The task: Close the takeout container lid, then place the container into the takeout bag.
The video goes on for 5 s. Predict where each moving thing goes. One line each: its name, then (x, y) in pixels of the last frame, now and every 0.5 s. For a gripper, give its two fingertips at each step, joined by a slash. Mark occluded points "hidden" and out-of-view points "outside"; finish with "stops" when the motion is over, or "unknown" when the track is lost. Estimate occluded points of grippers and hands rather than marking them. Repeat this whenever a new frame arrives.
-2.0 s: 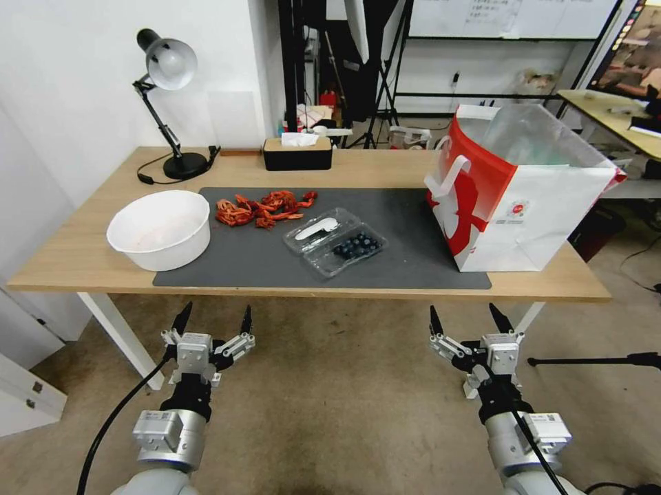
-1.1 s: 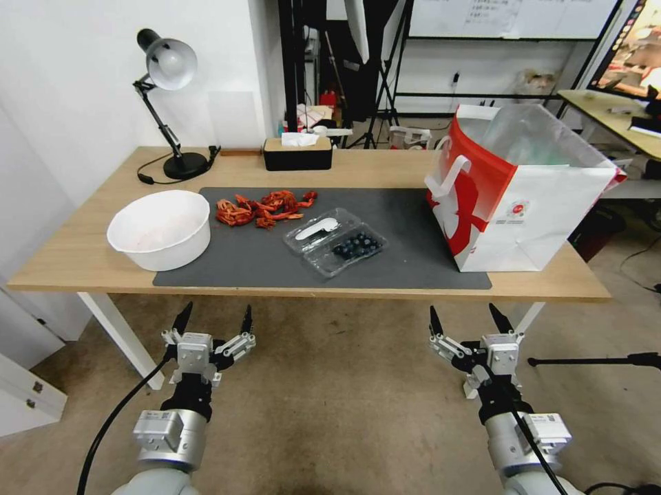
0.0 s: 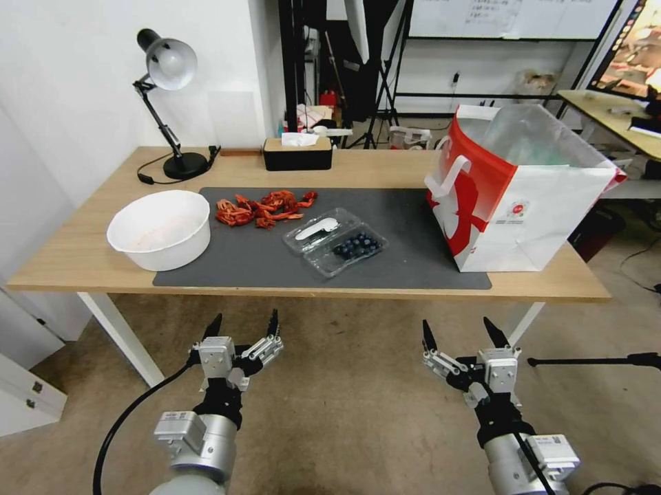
clear plastic takeout container with blueberries: (335, 242) (335, 242) (335, 242) (335, 242) (335, 242) (335, 242) (335, 243) (336, 246) (338, 249) (344, 253) (348, 254)
robot's left gripper: (223, 315)/(276, 310) (232, 313)/(282, 312) (220, 312)/(270, 309) (216, 316)/(267, 313) (214, 318)/(264, 315) stops
robot's right gripper: (483, 319)/(424, 322) (498, 300)/(440, 298) (424, 273)/(377, 272) (385, 268)/(338, 268) (376, 264)/(331, 263) (373, 267)/(329, 266) (372, 271)/(329, 268) (383, 275)/(340, 271) (400, 275)/(356, 270) (423, 273)/(379, 268) (432, 269)/(389, 264)

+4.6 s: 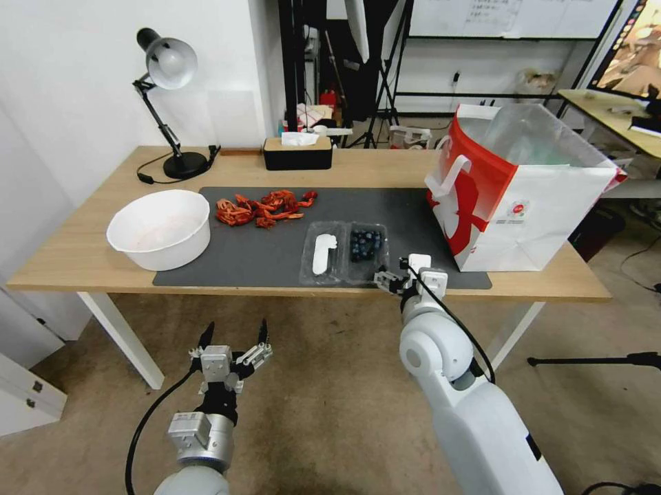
robot's left gripper: (215, 323)/(265, 319) (215, 324)/(265, 320) (216, 322)/(265, 318) (220, 323)/(269, 320) (229, 328)/(278, 327) (245, 328)/(290, 323) (296, 327)/(328, 306) (338, 313)/(362, 282) (343, 302)/(366, 272) (344, 297)/(365, 267) (343, 293)/(363, 262)
robot's right gripper: (427, 271)/(383, 266) (431, 268)/(387, 264) (427, 237)/(381, 239) (485, 273)/(431, 281) (493, 335)/(438, 340) (482, 325)/(430, 331) (472, 323)/(422, 331) (476, 331)/(426, 337) (477, 333)/(426, 337) stops

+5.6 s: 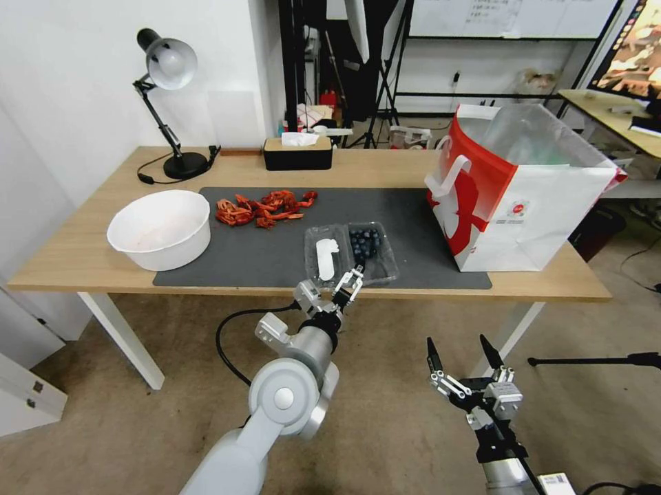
clear plastic takeout container with blueberries: (351, 255) (351, 255) (351, 254) (351, 253) (351, 251) (350, 250) (349, 250) (344, 246) stops
robot's left gripper: (345, 292)/(365, 262) (347, 290)/(366, 260) (348, 290)/(367, 259) (349, 285)/(366, 255) (347, 282)/(364, 252) (346, 279)/(363, 248) (342, 274)/(360, 245) (333, 267)/(362, 250) (335, 265)/(369, 257) (334, 263)/(372, 262) (331, 258)/(371, 265)

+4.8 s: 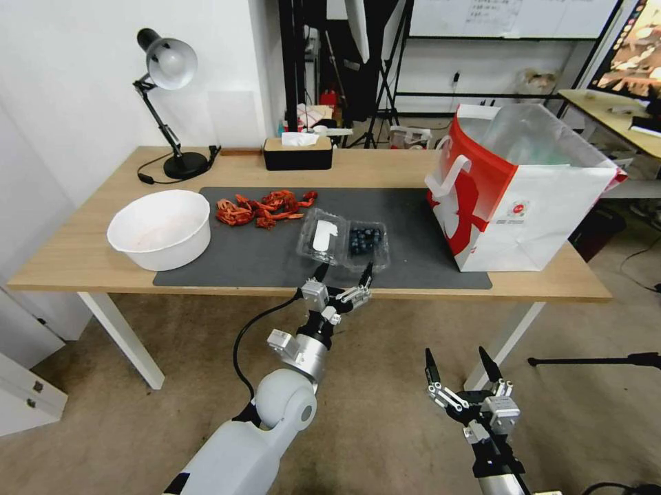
clear plastic takeout container with blueberries: (343, 242) (342, 241) (345, 239) (348, 242) (353, 245) (361, 247) (369, 248) (375, 249) (376, 246) stops
robot's left gripper: (331, 259)/(371, 263) (326, 255)/(367, 263) (329, 251)/(370, 263) (333, 256)/(373, 275) (342, 260)/(379, 287) (341, 255)/(377, 285) (354, 252)/(390, 282) (374, 249)/(410, 278) (389, 246)/(424, 274) (390, 243)/(426, 260) (398, 248)/(429, 252)

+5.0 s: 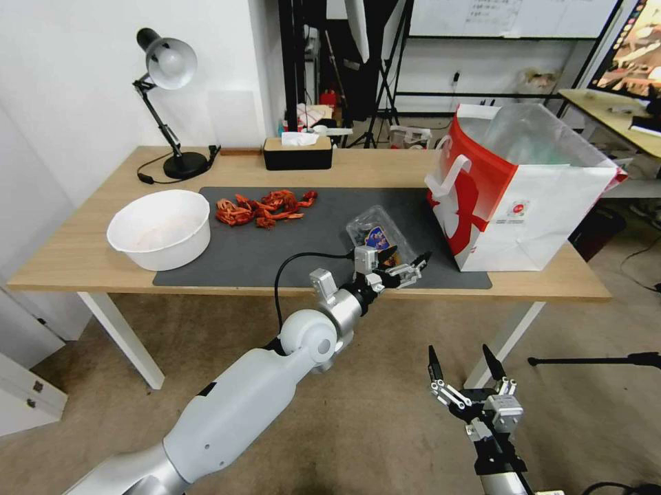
robot's left gripper: (398, 248)/(429, 252) (397, 247)/(410, 249) (399, 252)/(399, 252) (395, 252)/(395, 252) (397, 251)/(397, 251) (410, 253)/(410, 253) (406, 250)/(406, 250) stops
robot's right gripper: (483, 346)/(431, 348) (480, 343)/(429, 344) (493, 313)/(447, 306) (472, 255)/(447, 237) (455, 236)/(431, 218) (460, 228)/(433, 212) (440, 232)/(411, 220) (430, 228)/(402, 216) (413, 241)/(386, 230) (411, 244)/(388, 234) (402, 241)/(394, 237)

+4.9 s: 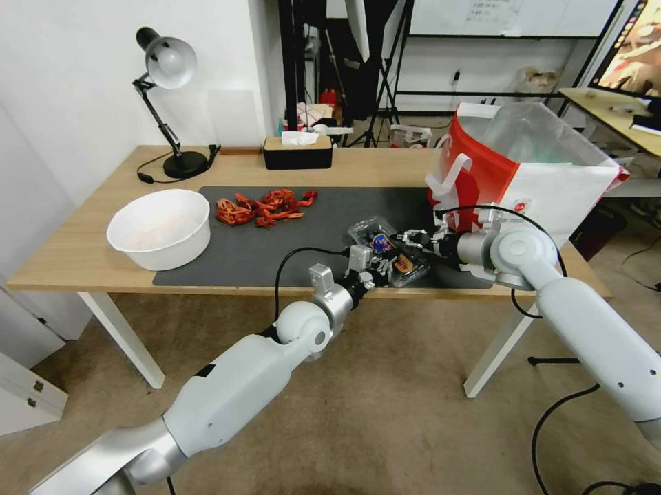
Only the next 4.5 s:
clear plastic takeout container with blueberries: (388, 252) (384, 251) (377, 250) (366, 243) (353, 207) (457, 117) (561, 51) (556, 95) hidden hidden
robot's left gripper: (402, 250)/(402, 250) (392, 243)/(392, 243) (357, 238)/(357, 238) (281, 256)/(296, 261) (232, 274)/(269, 280) (222, 283)/(263, 288) (231, 286)/(272, 292) (233, 291)/(275, 297) stops
robot's right gripper: (403, 241)/(393, 237) (395, 238)/(395, 238) (390, 237)/(389, 237) (376, 227)/(376, 227) (366, 189)/(366, 189) (461, 57)/(461, 57) (608, 15)/(608, 15) (598, 74)/(598, 74) (572, 111)/(559, 96) (565, 100)/(520, 92)

